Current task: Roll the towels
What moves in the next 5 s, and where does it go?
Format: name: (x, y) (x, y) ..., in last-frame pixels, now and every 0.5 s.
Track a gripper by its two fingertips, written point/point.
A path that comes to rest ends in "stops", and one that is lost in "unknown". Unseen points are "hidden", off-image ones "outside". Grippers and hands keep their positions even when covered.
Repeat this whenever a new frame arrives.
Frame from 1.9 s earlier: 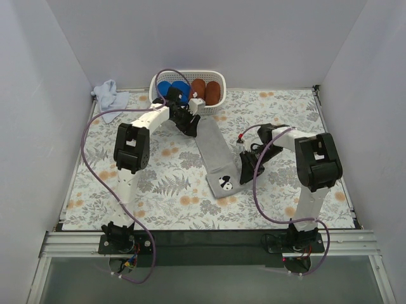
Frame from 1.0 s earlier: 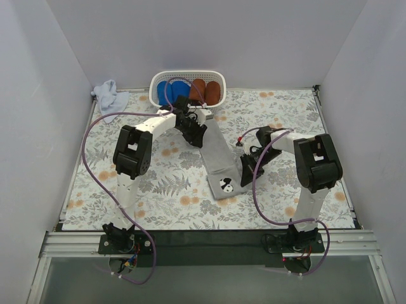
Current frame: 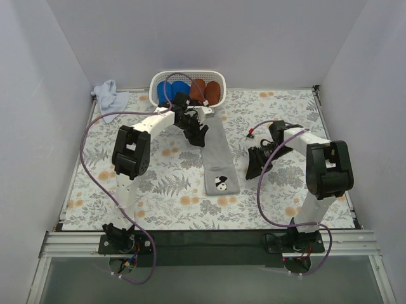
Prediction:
robot's left gripper: (201, 138)/(205, 146) (211, 162)/(209, 182) (224, 183)/(219, 201) (224, 187)/(222, 194) (222, 191)/(222, 194) (223, 187)/(221, 194) (218, 186)/(213, 207) (217, 181)/(214, 198) (222, 180)/(219, 192) (219, 189)/(219, 193) (221, 189)/(220, 190)
robot's right gripper: (245, 178)/(249, 178) (225, 171)/(228, 170) (224, 179)/(227, 179) (223, 180)/(226, 181) (227, 174)/(232, 174) (243, 160)/(248, 157) (234, 158)/(238, 157) (218, 168)/(220, 167) (217, 177)/(219, 177) (224, 165)/(231, 163) (242, 169)/(248, 161)

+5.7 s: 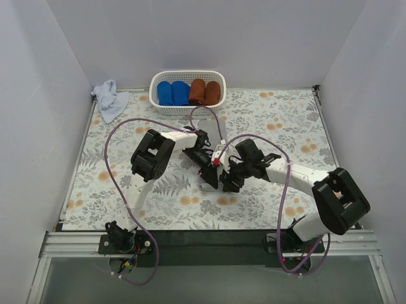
robot's left gripper: (217, 187)/(217, 188) (214, 187)/(214, 188) (200, 179)/(201, 184) (197, 174)/(197, 189) (215, 186)/(210, 200) (214, 191)/(213, 194) (218, 187)/(217, 190) (220, 183)/(219, 184) (215, 187)/(215, 188) (213, 187)/(213, 188) (211, 184)/(210, 187)
robot's right gripper: (223, 189)/(225, 179) (221, 188)/(222, 187) (221, 190)/(221, 189) (221, 191)/(221, 191) (220, 190)/(221, 190) (222, 190)/(222, 191) (238, 173)/(243, 166) (239, 184)/(243, 168) (222, 198)/(221, 181) (216, 194)/(216, 184) (216, 191)/(215, 189)

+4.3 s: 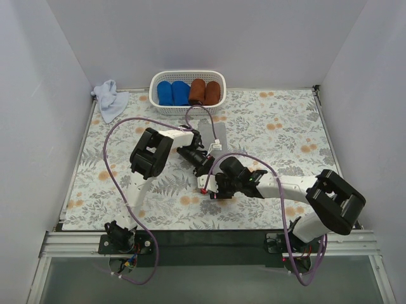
gray panda towel: (213, 157) (211, 158) (215, 164) (217, 167) (217, 167) (218, 167) (218, 167) (217, 166) (215, 166) (213, 166) (213, 170)
robot's left gripper: (213, 187)/(213, 188) (211, 184)/(210, 187) (186, 161)/(188, 171) (204, 186)/(201, 202) (215, 189)/(211, 203) (215, 194)/(213, 198) (215, 194)/(215, 197) (215, 192)/(215, 193) (214, 190)/(214, 190) (211, 189)/(211, 189) (188, 171)/(189, 179)
robot's right gripper: (216, 194)/(216, 184) (216, 191)/(215, 189) (218, 201)/(218, 200) (219, 197)/(219, 197) (219, 195)/(219, 195) (219, 182)/(220, 182) (243, 151)/(248, 146) (236, 185)/(239, 170) (223, 201)/(222, 184) (220, 189)/(220, 187) (219, 199)/(219, 197)

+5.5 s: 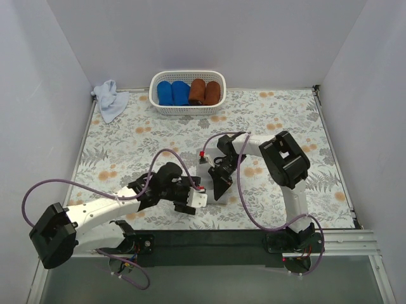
gray panda towel: (213, 177) (213, 177) (213, 178) (213, 177) (211, 175) (211, 175) (210, 176) (210, 178) (210, 181) (211, 184) (211, 187)
robot's left gripper: (199, 187)/(196, 205) (211, 188)/(206, 203) (212, 196)/(211, 201) (211, 193)/(211, 197) (211, 191)/(210, 192) (210, 191)/(209, 192) (207, 189)/(206, 191) (182, 161)/(183, 169) (183, 182)/(182, 200) (204, 189)/(198, 207) (212, 193)/(210, 199)
robot's right gripper: (215, 199)/(215, 198) (214, 199)/(214, 199) (217, 185)/(219, 185) (235, 151)/(238, 150) (232, 173)/(235, 163) (218, 194)/(217, 181) (216, 191)/(215, 189) (216, 198)/(215, 197) (213, 199)/(213, 198) (213, 198)/(213, 198) (216, 196)/(216, 196)

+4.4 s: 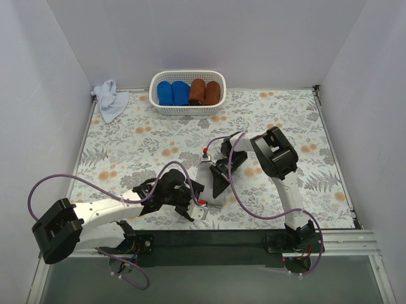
gray panda towel: (211, 184) (211, 186) (211, 189) (210, 187) (208, 184) (207, 184) (207, 185) (209, 186) (212, 186) (210, 188) (213, 194)
robot's left gripper: (202, 188)/(197, 206) (211, 193)/(208, 200) (211, 198)/(210, 204) (208, 190)/(208, 192) (207, 188)/(207, 189) (207, 188)/(207, 189) (193, 167)/(194, 172) (186, 164)/(188, 184) (206, 179)/(201, 198) (208, 187)/(206, 192) (208, 192)/(207, 198)
robot's right gripper: (213, 198)/(213, 198) (214, 197)/(215, 197) (230, 160)/(234, 157) (240, 162)/(245, 152) (217, 188)/(219, 170) (214, 189)/(214, 187) (214, 194)/(214, 192) (215, 195)/(215, 194) (216, 194)/(216, 194) (217, 192)/(217, 192) (234, 167)/(239, 159)

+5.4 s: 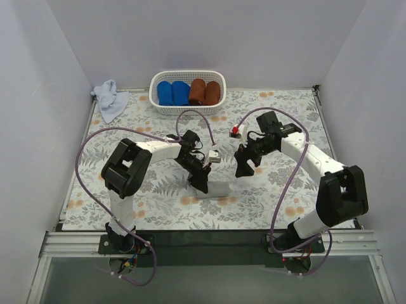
gray panda towel: (212, 189) (211, 189) (210, 188) (206, 187) (204, 187) (204, 188) (205, 190) (206, 158) (170, 79) hidden hidden
robot's left gripper: (208, 189)/(207, 193) (207, 189)/(207, 191) (206, 187)/(206, 191) (179, 160)/(183, 172) (196, 177)/(195, 198) (205, 182)/(202, 199) (206, 188)/(205, 195) (200, 165)/(201, 172) (170, 88)/(175, 90) (157, 89)/(163, 90) (153, 93)/(159, 93)
robot's right gripper: (236, 175)/(240, 162) (218, 194)/(218, 177) (218, 189)/(219, 186) (213, 189)/(213, 187) (211, 191)/(211, 189) (212, 194)/(212, 194) (214, 195)/(214, 195) (231, 151)/(233, 147) (242, 145)/(247, 143) (241, 147)/(246, 145) (241, 151)/(247, 150)

